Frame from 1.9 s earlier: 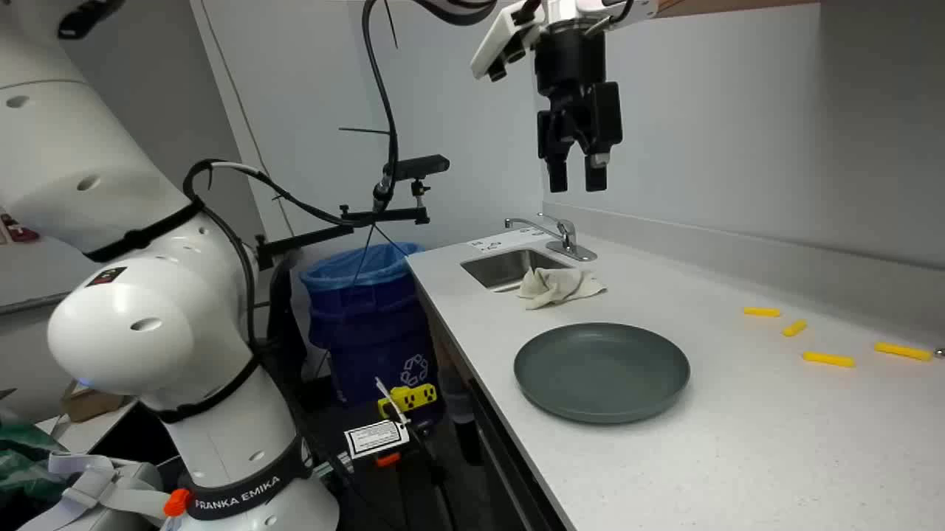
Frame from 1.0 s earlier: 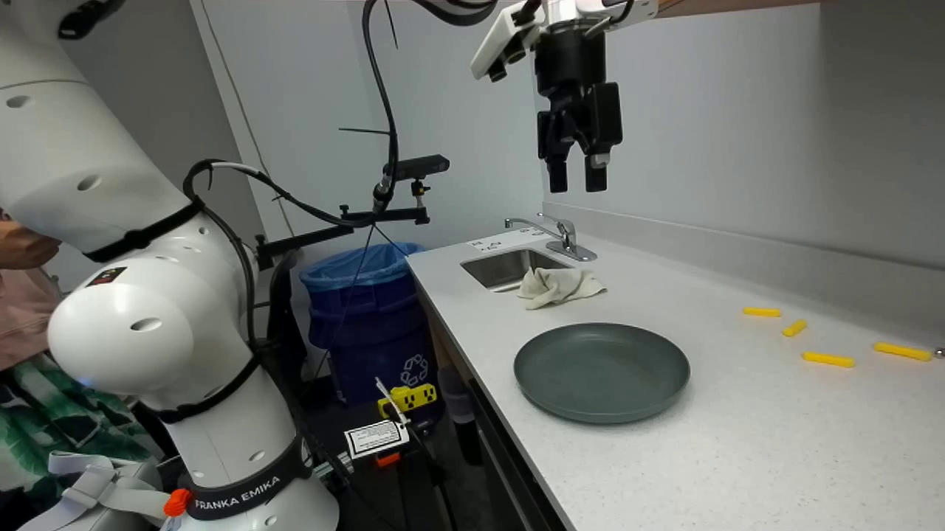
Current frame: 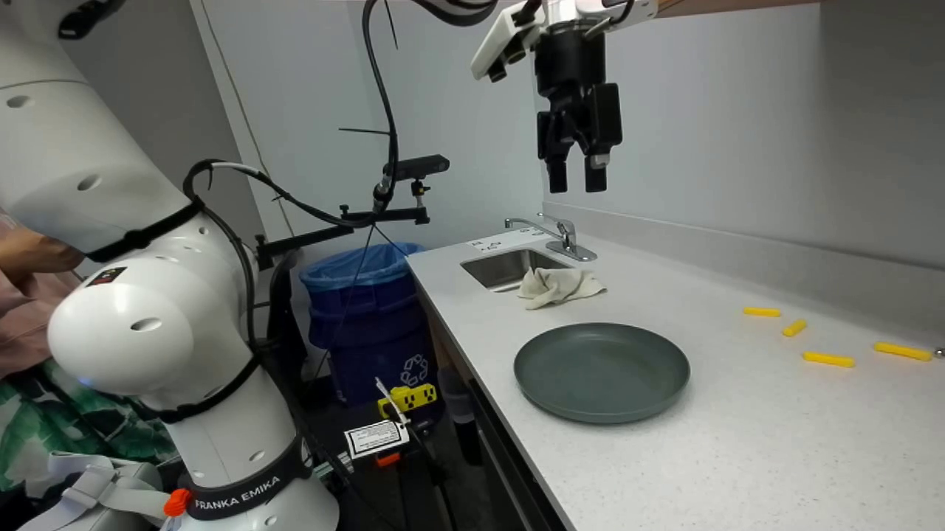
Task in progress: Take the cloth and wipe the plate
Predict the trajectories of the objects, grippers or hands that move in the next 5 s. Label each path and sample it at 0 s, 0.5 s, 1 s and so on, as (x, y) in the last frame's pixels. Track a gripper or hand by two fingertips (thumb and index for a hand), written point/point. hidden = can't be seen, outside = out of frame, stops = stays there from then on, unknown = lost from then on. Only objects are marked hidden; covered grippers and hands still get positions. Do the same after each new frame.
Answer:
operator's hand: outside outside outside outside (92, 260)/(114, 271) outside outside outside outside (106, 291)/(127, 302) (33, 295)/(80, 305)
gripper: (598, 191)/(563, 193) (578, 205)/(543, 206) (564, 231)/(526, 231) (559, 234)/(522, 232) (551, 228)/(515, 226) (554, 240)/(518, 237) (561, 254)/(527, 251) (562, 270)/(529, 267) (565, 289)/(540, 286) (565, 281)/(558, 280) (574, 271)/(570, 271)

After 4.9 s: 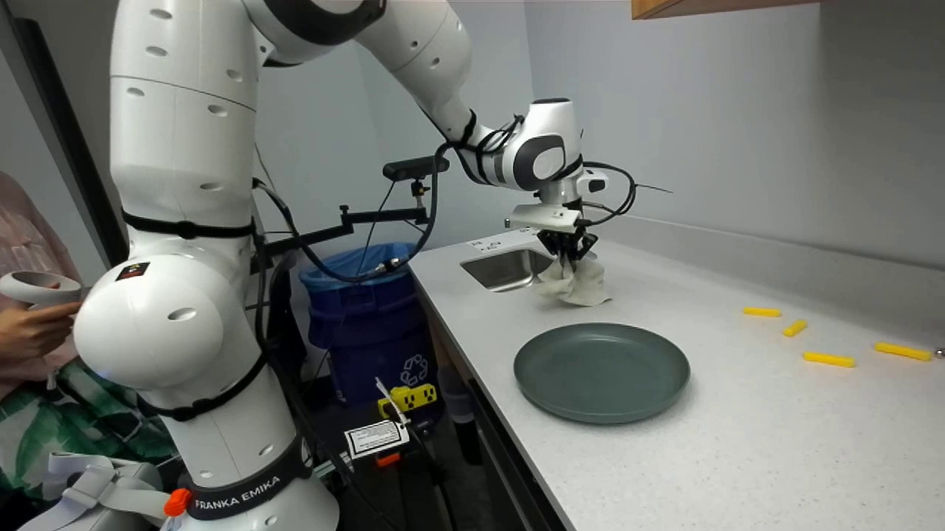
off-white cloth: (573, 280) (577, 285) (580, 271) (576, 276) (565, 278) (546, 276) (545, 357) stops
operator's hand: (33, 295)/(80, 305) outside outside outside (16, 317)/(44, 337) (40, 320)/(68, 343) (38, 305)/(72, 324) (37, 268)/(74, 280) outside outside outside
gripper: (572, 272)/(569, 272) (576, 275)/(573, 274) (578, 250)/(575, 249) (575, 243)/(572, 242) (560, 258)/(557, 257) (546, 254)/(539, 251) (554, 247)/(525, 238) (558, 246)/(520, 234) (557, 253)/(521, 241) (565, 303)/(529, 284) (555, 349)/(531, 333)

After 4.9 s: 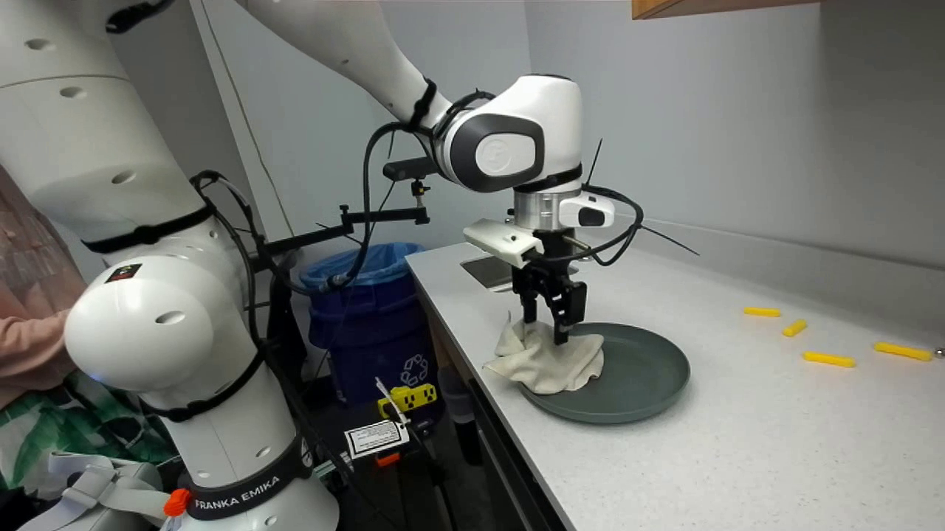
off-white cloth: (545, 357) (552, 354) (560, 351) (583, 362) (607, 373) (620, 378) (590, 361) (588, 346) (619, 347) (635, 373) (624, 362)
gripper: (561, 341)/(532, 322) (543, 355)/(534, 348) (559, 344)/(559, 343) (619, 325)/(618, 325) (665, 350)/(663, 350) (605, 379)/(603, 379) (562, 349)/(561, 349) (568, 319)/(567, 318) (626, 320)/(625, 320) (665, 345)/(663, 345) (596, 353)/(594, 353)

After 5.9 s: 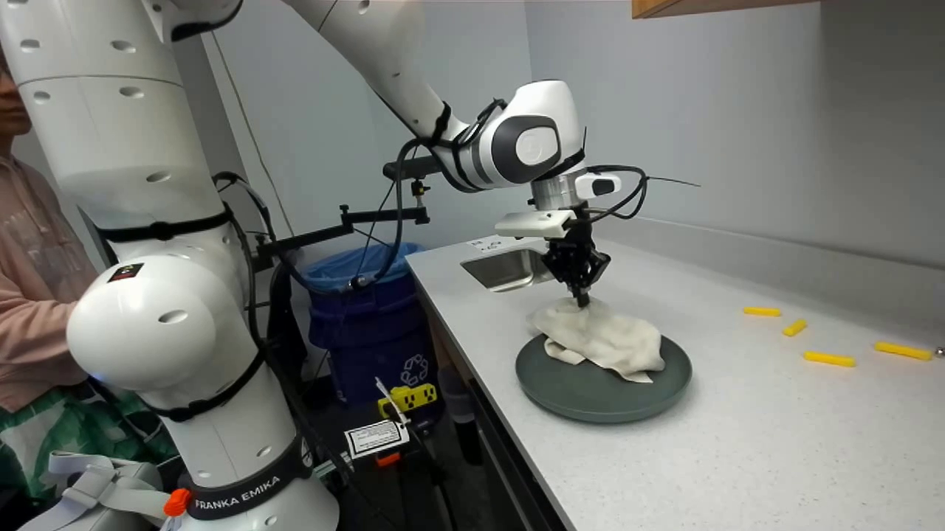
off-white cloth: (601, 338) (634, 337) (646, 355) (624, 374) (590, 356) (566, 321) (543, 286) (529, 291) (526, 304) stops
gripper: (583, 305)/(582, 305) (639, 302)/(637, 302) (678, 323)/(676, 323) (631, 352)/(629, 353) (565, 319)/(563, 319) (541, 260)/(540, 260) (532, 234)/(530, 234) (530, 241)/(518, 241) (558, 242)/(524, 244) (579, 213)/(537, 218) (575, 181)/(531, 189)

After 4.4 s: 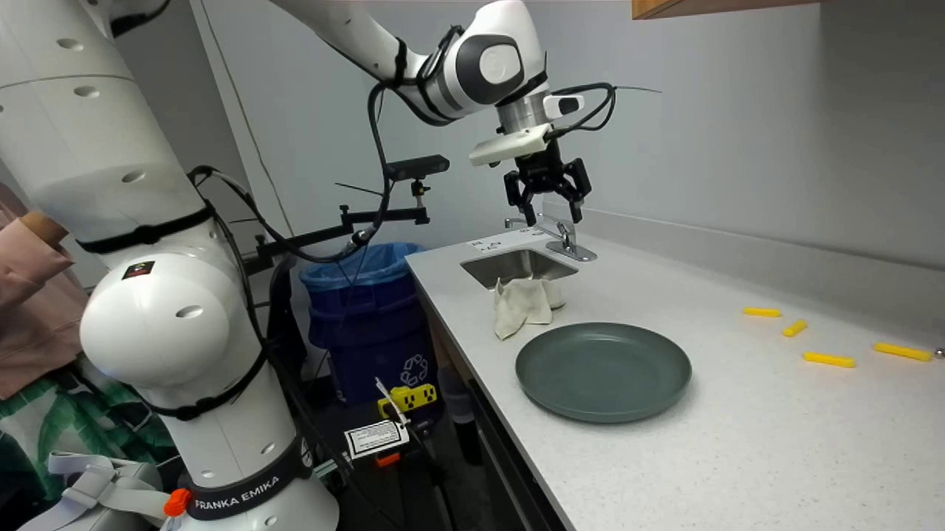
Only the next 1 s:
gripper: (577, 221)/(535, 225) (577, 185)/(533, 193) (571, 177)/(528, 185)

